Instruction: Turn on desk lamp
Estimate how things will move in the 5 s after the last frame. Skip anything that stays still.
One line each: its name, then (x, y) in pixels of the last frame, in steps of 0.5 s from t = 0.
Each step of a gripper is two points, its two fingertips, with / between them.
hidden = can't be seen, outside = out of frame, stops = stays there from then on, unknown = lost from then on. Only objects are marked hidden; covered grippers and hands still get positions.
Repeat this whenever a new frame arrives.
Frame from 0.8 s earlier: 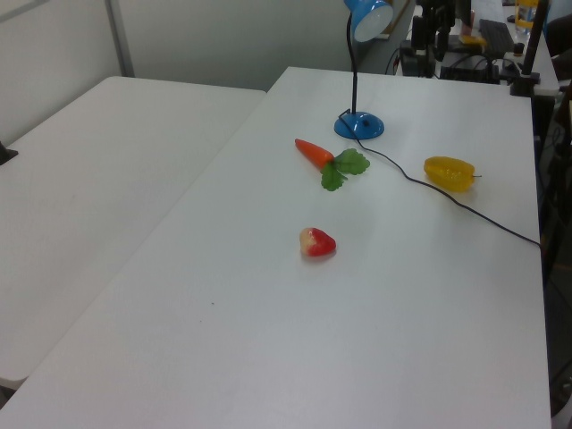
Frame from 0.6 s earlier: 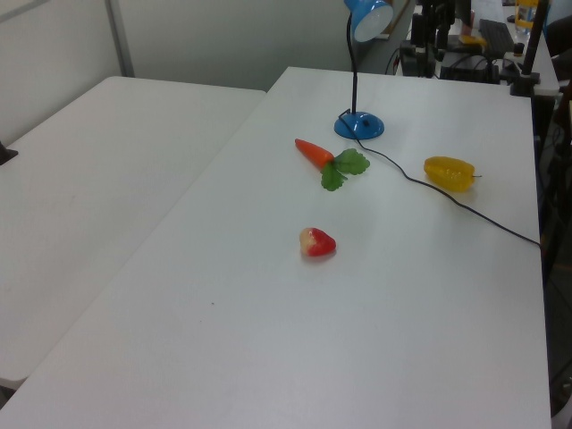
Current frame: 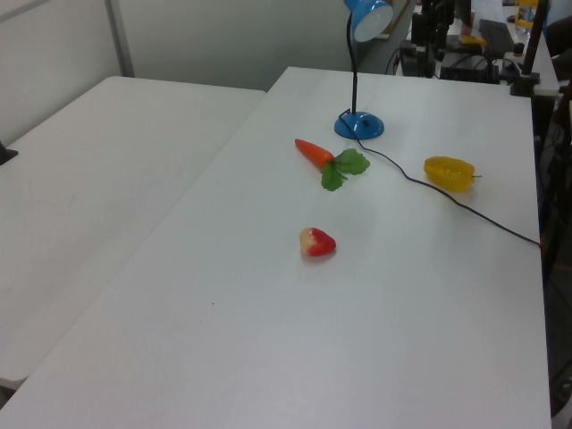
gripper: (440, 49)/(423, 62) (430, 61)/(425, 64) (403, 73)/(403, 73) (393, 89)/(392, 89) (386, 101)/(386, 101) (382, 109)/(382, 109) (379, 109)/(379, 109) (375, 110)/(374, 110) (368, 118)/(368, 118) stops

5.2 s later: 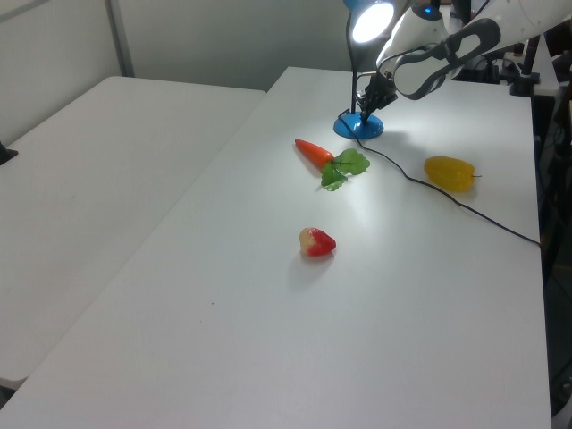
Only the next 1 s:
gripper: (363, 118)/(363, 118) (363, 113)/(363, 113) (375, 111)/(375, 111)

